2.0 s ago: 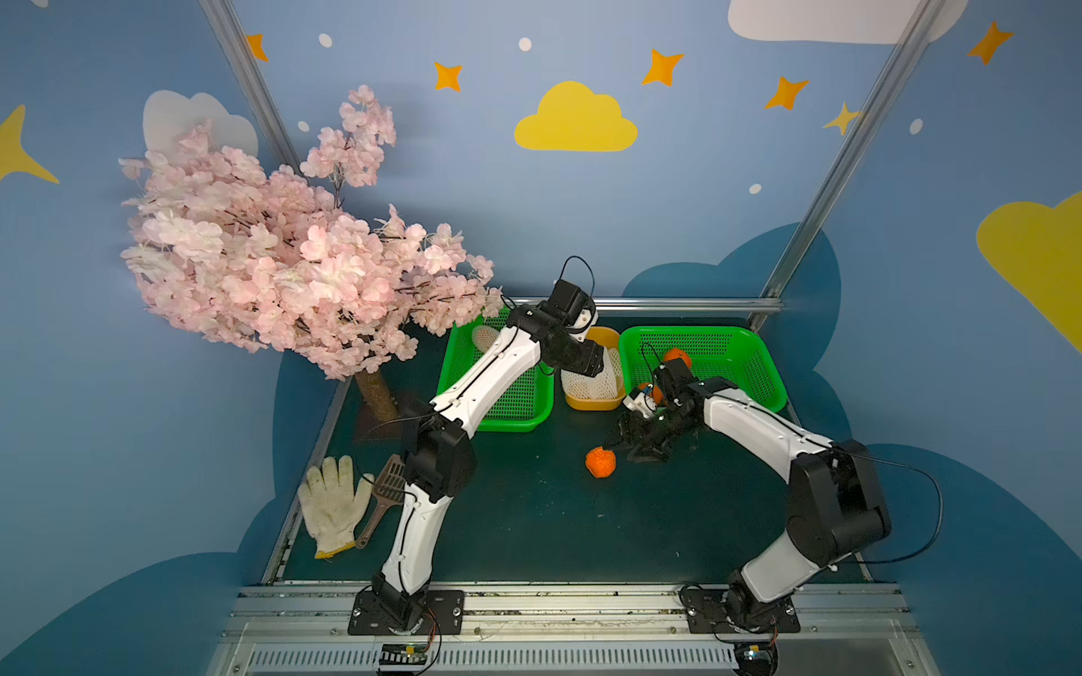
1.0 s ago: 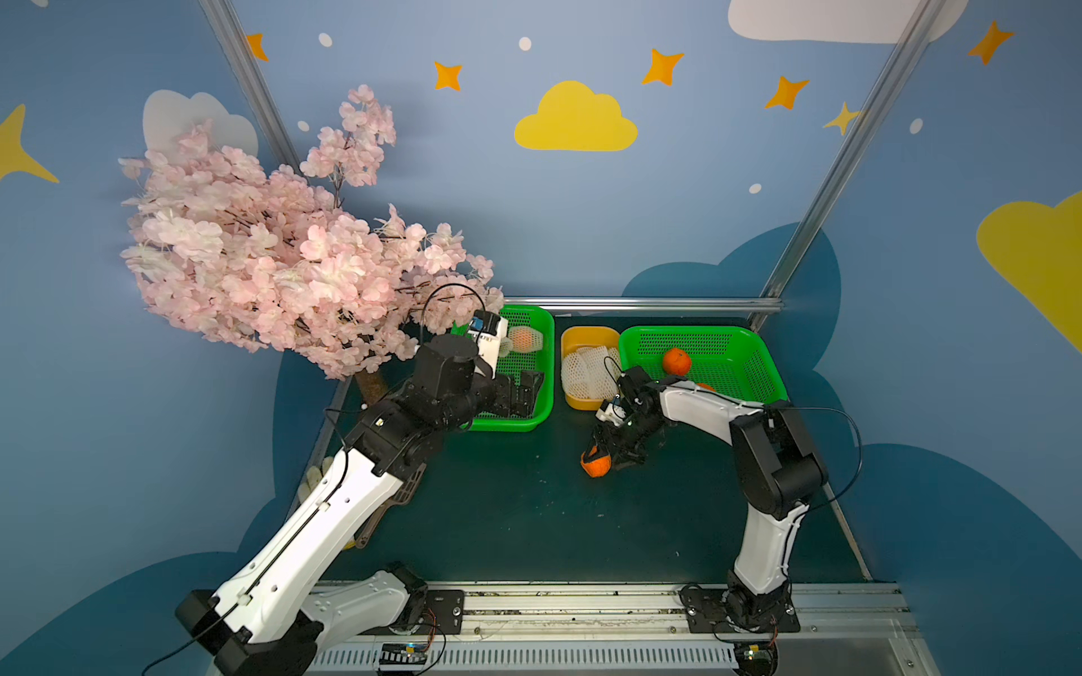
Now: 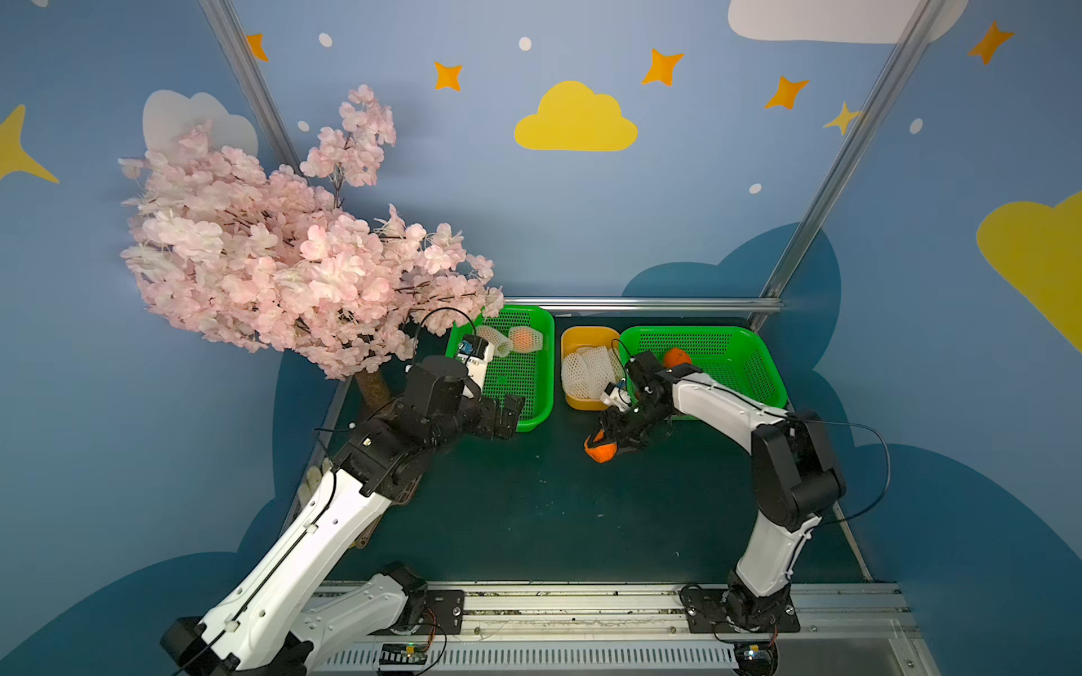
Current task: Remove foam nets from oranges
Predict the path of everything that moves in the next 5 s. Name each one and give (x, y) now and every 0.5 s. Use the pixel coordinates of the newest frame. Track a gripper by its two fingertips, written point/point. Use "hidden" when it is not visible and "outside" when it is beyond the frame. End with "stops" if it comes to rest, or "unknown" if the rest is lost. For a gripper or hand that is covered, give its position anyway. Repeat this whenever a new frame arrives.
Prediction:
orange: (600, 446) (664, 401) (707, 368) (731, 382) (727, 388) (722, 389) (722, 389) (722, 389) hidden hidden hidden
left gripper: (519, 421)/(526, 397) (546, 421)/(555, 399) (555, 414)/(561, 392) (556, 399)/(561, 377) (544, 378)/(548, 356) (535, 361)/(535, 338) (521, 354)/(516, 331) (505, 350)/(500, 328) (497, 344)/(497, 321) stops
right gripper: (588, 441)/(604, 450) (651, 394)/(668, 404) (695, 362)/(708, 372) (719, 374)/(738, 384) (716, 377)/(737, 390) (710, 374)/(736, 391) (693, 371)/(720, 388) (671, 375)/(694, 391) (663, 384)/(684, 399) stops

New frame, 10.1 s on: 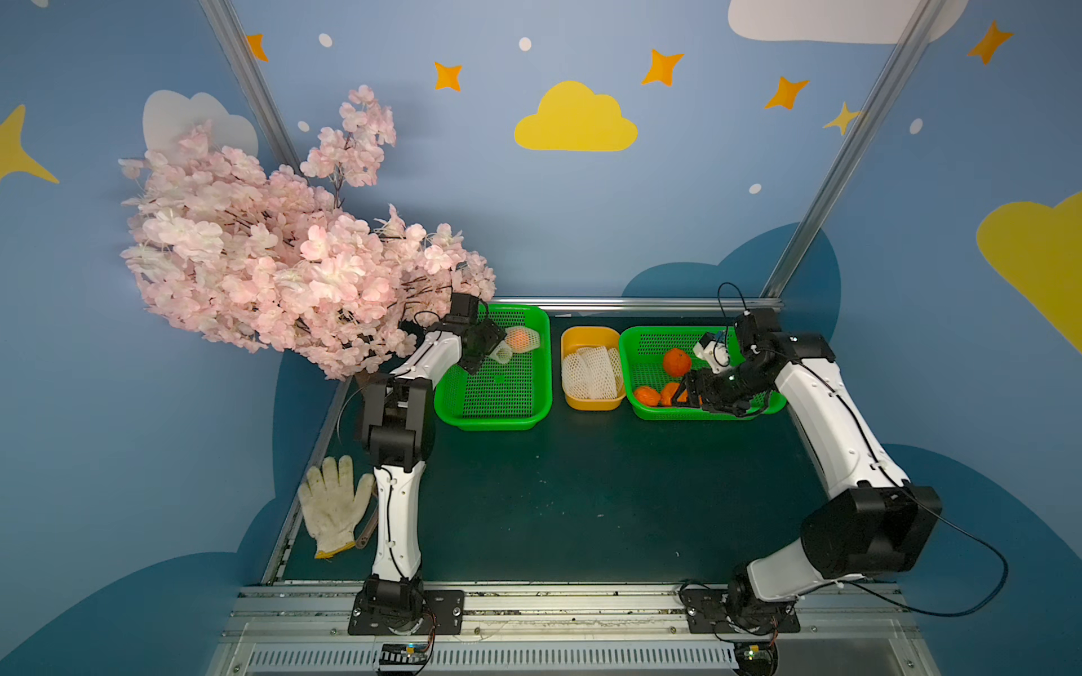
orange: (495, 346) (495, 346) (493, 345) (492, 345) (492, 346) (492, 346) (492, 347) (491, 351) (494, 350) (511, 366) (542, 416)
white foam net: (497, 348) (497, 348) (495, 346) (492, 347) (494, 351) (495, 350) (495, 351) (493, 354) (496, 354) (512, 372) (541, 423)
left gripper: (497, 350)/(506, 333) (492, 346)/(502, 326) (488, 343)/(500, 322) (487, 344)/(497, 325) (487, 346)/(499, 329) (485, 344)/(498, 326) (485, 345)/(499, 327) (488, 349)/(501, 333) (494, 348)/(505, 335) (512, 364)/(523, 353) (541, 411)/(555, 402)
right gripper: (673, 394)/(693, 409) (673, 394)/(693, 409) (675, 395)/(693, 411) (675, 395)/(693, 410) (674, 394)/(693, 409) (672, 394)/(692, 409) (672, 394)/(692, 410) (673, 395)/(692, 411) (672, 395)/(691, 410) (663, 403)/(683, 419) (644, 426)/(664, 443)

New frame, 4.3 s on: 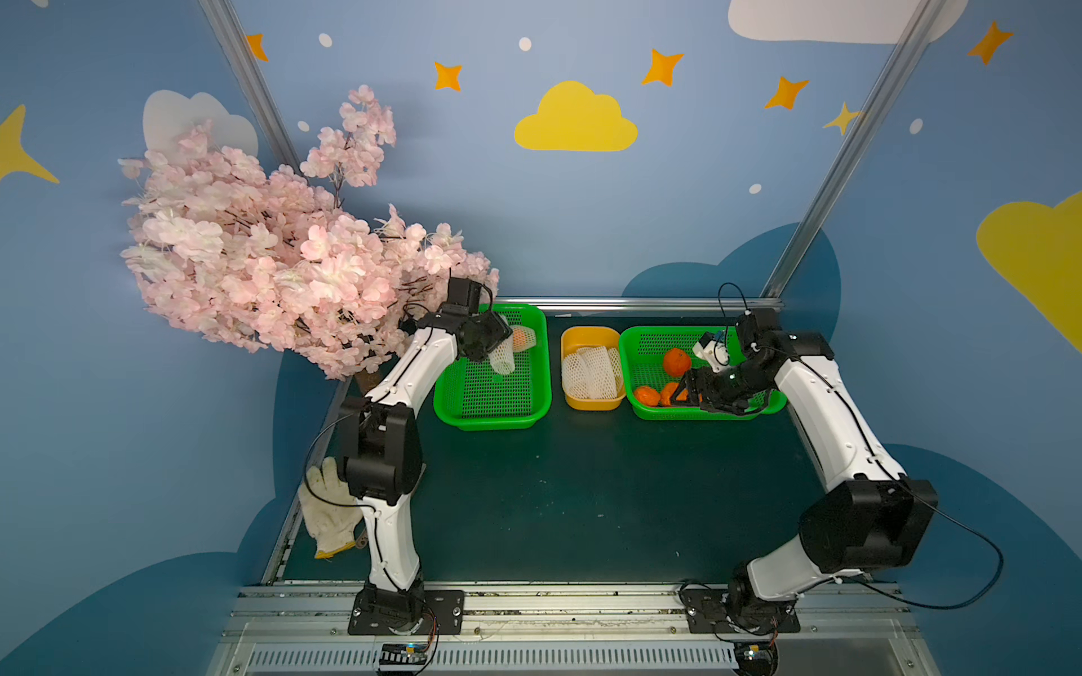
orange: (499, 346) (530, 396) (561, 445) (581, 472) (581, 468) (579, 467) (582, 465) (591, 472) (599, 470) (611, 466) (616, 466)
white foam net: (500, 352) (530, 403) (559, 454) (576, 482) (575, 481) (575, 479) (578, 470) (588, 470) (591, 465) (599, 463) (604, 463)
left gripper: (500, 345)/(511, 333) (530, 392)/(542, 382) (559, 440)/(574, 432) (571, 470)/(582, 458) (545, 496)/(558, 475) (552, 523)/(569, 504) (578, 502)/(587, 493) (574, 488)/(581, 482) (581, 476)/(587, 471) (590, 470)/(595, 466) (594, 470)/(599, 466)
right gripper: (671, 394)/(690, 409) (652, 417)/(672, 433) (632, 439)/(653, 457) (614, 461)/(636, 478) (590, 475)/(613, 490) (577, 476)/(597, 485) (582, 468)/(595, 475) (583, 462)/(597, 471) (601, 453)/(616, 465) (611, 462)/(627, 476) (609, 461)/(623, 475)

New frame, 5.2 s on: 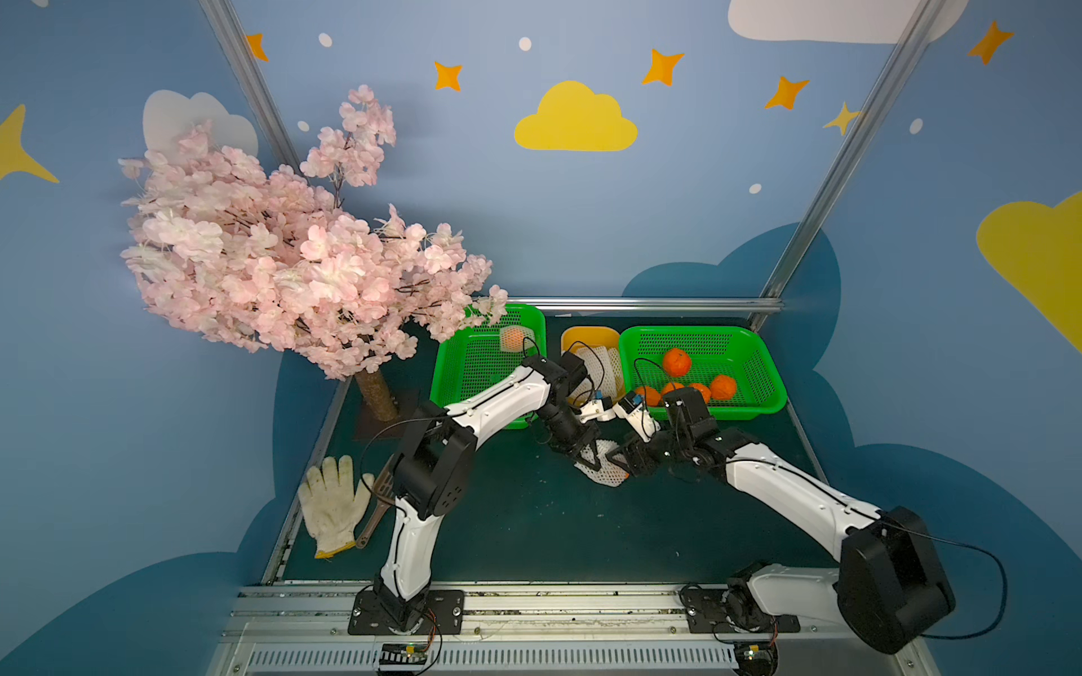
white foam net: (604, 463) (601, 449) (600, 431) (600, 361) (591, 373) (590, 373) (590, 372) (590, 372) (597, 367) stops
left gripper: (595, 470)/(600, 466) (591, 446)/(596, 442) (585, 421)/(590, 416) (545, 371)/(547, 349) (533, 413)/(539, 391) (534, 420)/(542, 398) (537, 426)/(545, 405) (541, 436)/(549, 414) (549, 430)/(555, 408) (557, 419)/(564, 398) (546, 416)/(554, 394)
right gripper: (607, 455)/(620, 468) (604, 448)/(614, 457) (604, 438)/(610, 443) (603, 368)/(608, 373) (590, 380)/(597, 385) (584, 369)/(597, 377) (582, 358)/(602, 367) (576, 353)/(600, 363) (590, 347)/(611, 359) (613, 427)/(633, 439) (611, 461)/(634, 475)

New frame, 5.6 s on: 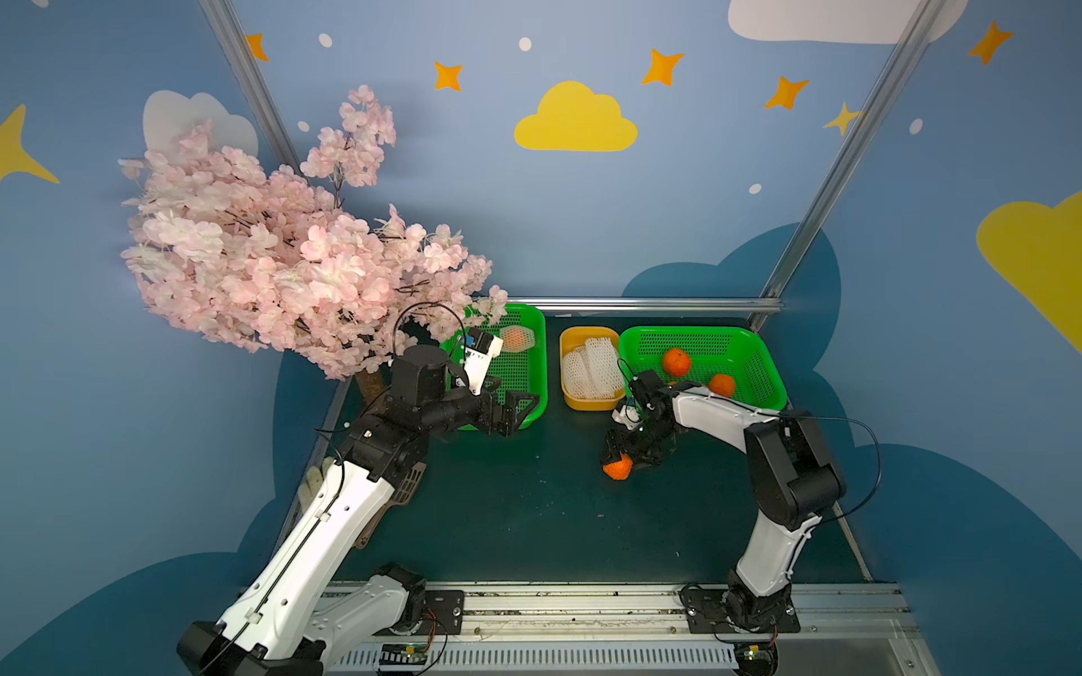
orange: (619, 465) (631, 446) (684, 391) (715, 360) (708, 367) (702, 373) (702, 373) (702, 373) (702, 373) (702, 373) hidden
left gripper: (529, 417)/(538, 395) (529, 414)/(538, 392) (541, 387)/(546, 366) (541, 361)/(540, 341) (529, 351)/(522, 331) (522, 345)/(515, 325) (519, 342)/(515, 323) (517, 340)/(518, 324) (516, 337)/(521, 325) (519, 342)/(526, 333) (522, 350)/(529, 341)
right gripper: (604, 458)/(631, 468) (618, 440)/(643, 448) (672, 384)/(694, 394) (705, 353)/(727, 365) (698, 351)/(725, 365) (679, 343)/(707, 358) (670, 347)/(694, 361) (667, 361)/(688, 376) (666, 374)/(685, 390) (661, 378)/(678, 395) (656, 375)/(673, 392)

